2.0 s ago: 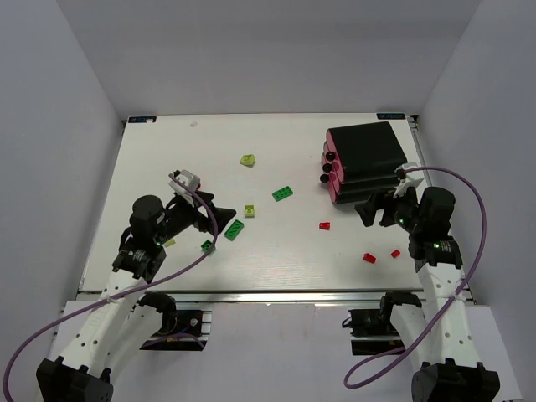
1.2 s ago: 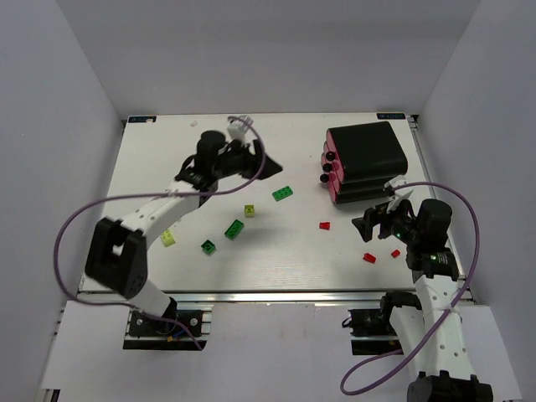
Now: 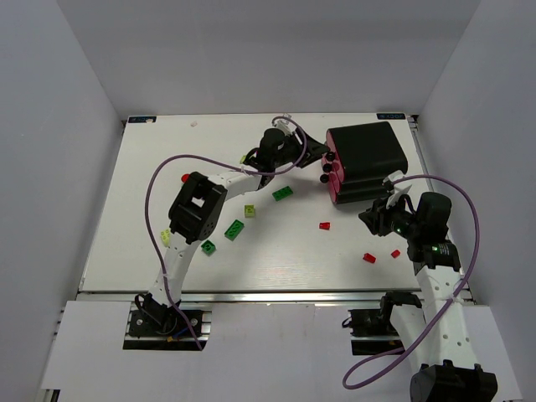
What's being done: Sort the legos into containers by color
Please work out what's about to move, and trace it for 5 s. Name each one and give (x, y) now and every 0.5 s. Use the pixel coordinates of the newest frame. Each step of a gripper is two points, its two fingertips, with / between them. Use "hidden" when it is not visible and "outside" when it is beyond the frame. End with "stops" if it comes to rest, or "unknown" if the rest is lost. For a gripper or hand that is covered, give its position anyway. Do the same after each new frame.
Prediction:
pink drawer with black knob: (356, 152) (356, 152) (356, 152) (345, 155) stops
robot's left gripper: (322, 156)/(329, 149) (329, 156)/(335, 150) (330, 156)/(333, 152) (312, 157)/(316, 153) (305, 159)/(312, 151) (273, 154)/(282, 149) (204, 184)/(225, 184) (190, 198)/(217, 200) (185, 194)/(214, 197) stops
robot's right gripper: (360, 213)/(366, 210) (359, 213)/(366, 210) (359, 213)/(366, 210) (359, 213)/(366, 210) (356, 215)/(367, 209) (345, 232)/(358, 215) (345, 239)/(356, 221) (360, 251)/(369, 231) (365, 262)/(373, 239) (370, 266)/(380, 245) (368, 259)/(378, 241)

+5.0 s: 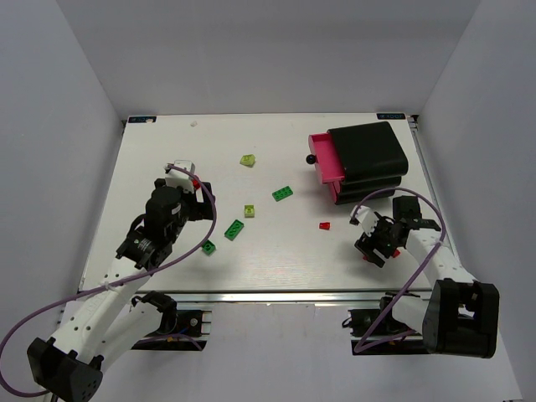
red lego brick: (369, 258) hidden (360, 226) (347, 174) hidden (330, 155) stops
robot's left gripper: (185, 193)/(213, 196) (185, 193)/(213, 196) (193, 193)/(220, 199) (204, 196)/(229, 206) (216, 201)/(239, 213) (268, 218)/(276, 221) (288, 215)/(308, 214) (216, 205)/(245, 206) (199, 202)/(229, 205) (191, 199)/(222, 200) (191, 199)/(222, 200)
robot's right gripper: (368, 258)/(378, 240) (368, 257)/(372, 251) (358, 225)/(360, 222) (332, 161)/(335, 159) (323, 152)/(334, 145) (336, 160)/(336, 160) (336, 219)/(346, 203) (337, 257)/(342, 231) (331, 241)/(335, 220) (325, 234)/(329, 212) (321, 232)/(325, 215)

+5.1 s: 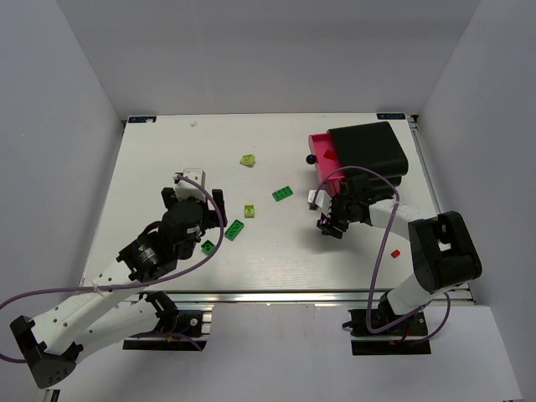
small red lego brick: hidden (322, 230) (322, 188) (322, 153) (322, 158) stops
rounded red lego piece: hidden hidden hidden (191, 181) (191, 181) (191, 181) (191, 181) hidden hidden hidden (215, 189)
green lego brick: hidden hidden hidden (188, 189) (188, 189) (188, 189) (188, 189) (188, 189) (190, 189) (196, 190) (212, 198)
robot's left gripper: (191, 199)/(222, 200) (192, 200)/(223, 201) (196, 202)/(226, 204) (199, 204)/(229, 207) (203, 205)/(225, 206) (183, 186)/(206, 178) (179, 189)/(203, 185) (179, 191)/(203, 190) (179, 189)/(201, 189) (186, 188)/(200, 188) (211, 186)/(223, 186)
robot's right gripper: (322, 232)/(325, 216) (322, 230)/(322, 227) (315, 178)/(316, 173) (323, 150)/(327, 145) (327, 151)/(327, 151) (318, 216)/(328, 191) (319, 222)/(327, 195) (320, 221)/(328, 194) (320, 221)/(328, 194) (320, 220)/(328, 194) (315, 218)/(321, 201)

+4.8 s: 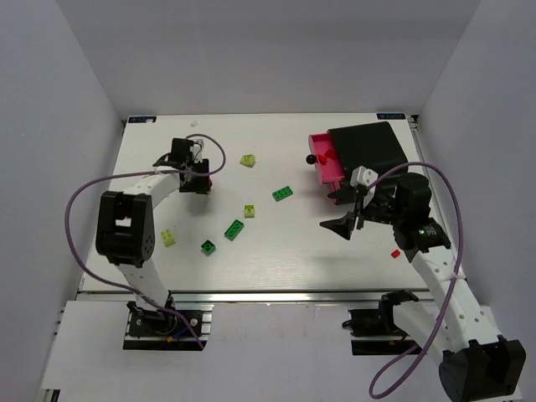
rounded red lego piece: (204, 183) (234, 200) (253, 208) (262, 209) (269, 209) (279, 188) (305, 161) (327, 155) (325, 153) stops
green lego brick: (202, 191) (231, 210) (248, 219) hidden hidden hidden hidden hidden hidden hidden hidden
robot's left gripper: (196, 189)/(209, 189) (237, 207)/(246, 212) (246, 214)/(255, 222) (253, 213)/(263, 222) (259, 212)/(269, 221) (255, 212)/(266, 222) (230, 212)/(243, 220) (217, 204)/(232, 211) stops
robot's right gripper: (319, 220)/(327, 195) (294, 203)/(300, 192) (267, 206)/(276, 202) (262, 204)/(276, 204) (264, 207)/(269, 207) (270, 192)/(275, 193) (304, 147)/(314, 144) (326, 143)/(337, 139) (322, 141)/(333, 137) (317, 139)/(332, 134) (322, 139)/(325, 138)

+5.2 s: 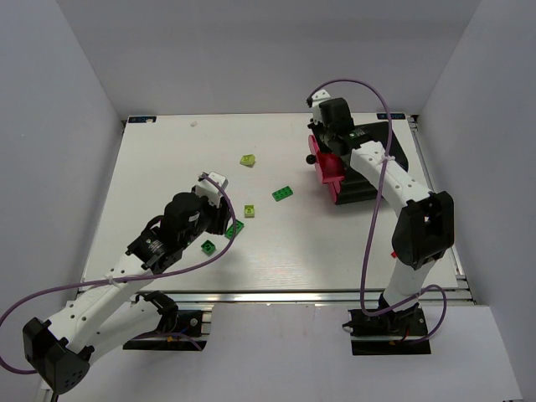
rounded red lego piece: (324, 152) (322, 152) (321, 154) (320, 153) (319, 154) (319, 154) (320, 155) (322, 154) (323, 149) hidden (324, 134)
robot's right gripper: (324, 142)/(325, 141) (322, 148)/(329, 145) (317, 151)/(324, 148) (315, 148)/(330, 146) (313, 147)/(329, 147) (314, 148)/(329, 149) (316, 151)/(328, 152) (321, 148)/(331, 148) (318, 141)/(327, 138) (314, 139)/(322, 133) (319, 139)/(327, 133)

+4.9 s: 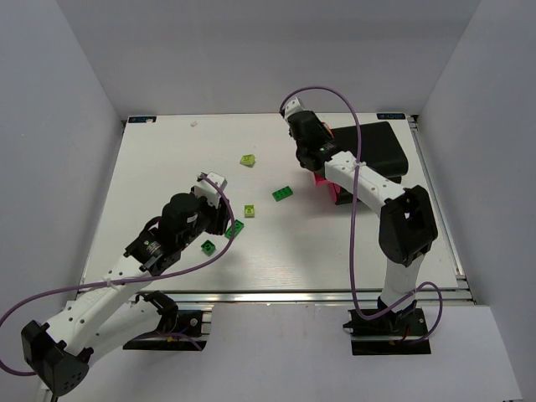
rounded red lego piece: (324, 132) (323, 139) (322, 141) (322, 142) (322, 142) (326, 147) (327, 148) (318, 141) hidden (312, 147) (312, 154)
robot's right gripper: (318, 137)/(326, 131) (318, 145)/(326, 139) (317, 148)/(327, 140) (317, 152)/(326, 143) (317, 150)/(324, 144) (320, 152)/(327, 145) (321, 148)/(326, 141) (313, 141)/(320, 134) (311, 136)/(320, 131) (311, 142)/(320, 140) (309, 150)/(318, 148)

